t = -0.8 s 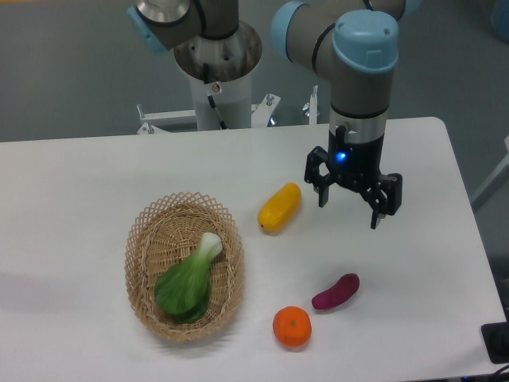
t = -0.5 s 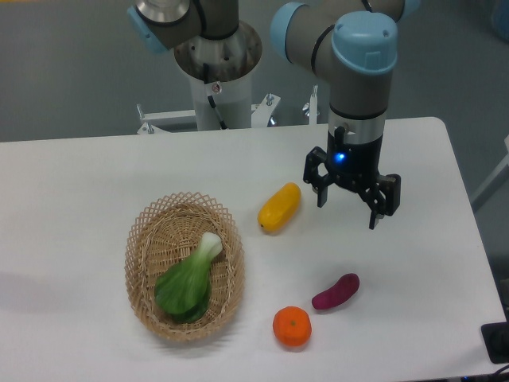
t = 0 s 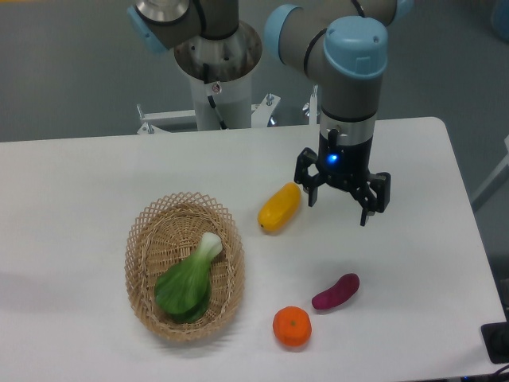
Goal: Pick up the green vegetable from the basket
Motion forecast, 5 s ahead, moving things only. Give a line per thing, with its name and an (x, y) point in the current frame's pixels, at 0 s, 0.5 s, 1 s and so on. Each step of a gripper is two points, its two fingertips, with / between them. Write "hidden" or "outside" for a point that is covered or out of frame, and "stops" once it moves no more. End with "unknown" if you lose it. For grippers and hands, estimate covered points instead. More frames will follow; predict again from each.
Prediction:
green bok choy: (188, 282) (188, 282) (188, 282) (188, 282) (188, 282) (188, 282) (187, 284) (187, 289) (189, 294) (211, 297) (267, 279)
gripper: (360, 221)/(313, 202) (326, 221)/(281, 206) (266, 232)/(226, 213) (228, 252)/(192, 231) (221, 256)/(188, 235) (223, 261)/(190, 241) (215, 260)/(198, 249) (214, 261)/(199, 252) (218, 265)/(202, 256) (238, 269)/(220, 260) (299, 251)/(280, 242)

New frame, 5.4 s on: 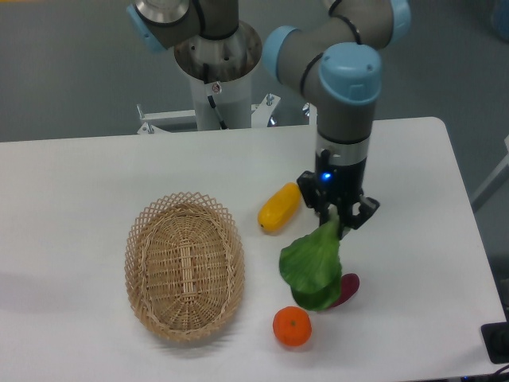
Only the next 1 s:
green bok choy: (313, 262) (330, 257) (333, 256)
gripper: (342, 235)/(323, 226) (361, 229)/(341, 219) (361, 229)/(342, 220)

